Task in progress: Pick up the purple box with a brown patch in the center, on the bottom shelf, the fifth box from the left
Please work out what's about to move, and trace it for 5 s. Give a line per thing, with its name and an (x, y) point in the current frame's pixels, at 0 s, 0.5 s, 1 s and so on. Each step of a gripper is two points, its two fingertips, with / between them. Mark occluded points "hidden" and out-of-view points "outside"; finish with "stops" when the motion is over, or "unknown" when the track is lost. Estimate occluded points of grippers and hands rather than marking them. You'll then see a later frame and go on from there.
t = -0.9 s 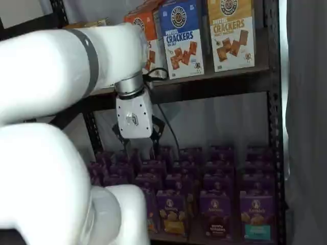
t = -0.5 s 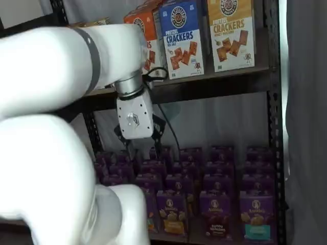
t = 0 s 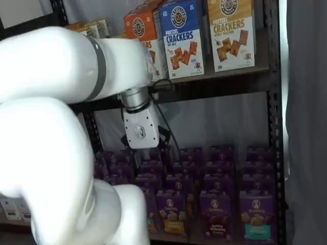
gripper: (140, 163)/(164, 162) (144, 170)/(167, 168) (150, 175)/(173, 173) (157, 179)/(179, 178) (161, 183)/(182, 182) (166, 187)/(187, 187) (173, 189)/(194, 188) (177, 192)/(198, 191) (181, 195)/(201, 194) (187, 194)/(206, 193) (193, 192)/(212, 191)

